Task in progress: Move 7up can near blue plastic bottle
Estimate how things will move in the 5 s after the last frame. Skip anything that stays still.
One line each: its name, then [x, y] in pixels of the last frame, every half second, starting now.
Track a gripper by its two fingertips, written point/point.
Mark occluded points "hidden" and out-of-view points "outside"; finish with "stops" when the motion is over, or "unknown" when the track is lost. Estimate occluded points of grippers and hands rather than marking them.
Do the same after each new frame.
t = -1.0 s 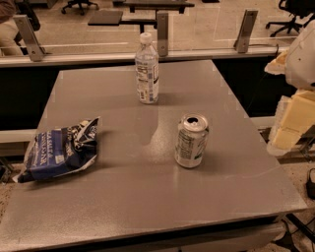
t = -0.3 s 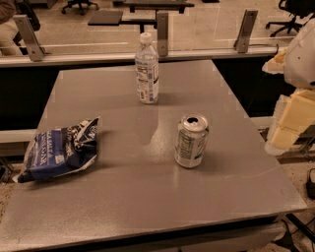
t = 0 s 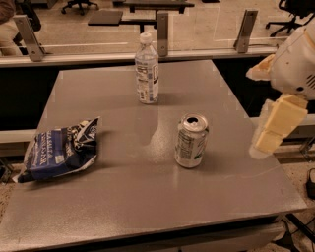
silver 7up can: [191, 141] [191, 141] [191, 141] [191, 141] [190, 136] [188, 128] [182, 116] [176, 103] [169, 90] [169, 92] [169, 94]
robot gripper: [256, 154]/[247, 74] [232, 161]/[224, 86] [209, 166]/[204, 95] [197, 162]/[193, 102] [189, 149]/[187, 105] [182, 134]/[182, 104] [175, 119]/[176, 96] [168, 104]/[171, 84] [161, 90]/[165, 72] [162, 92]/[166, 74] [162, 94]/[166, 75]

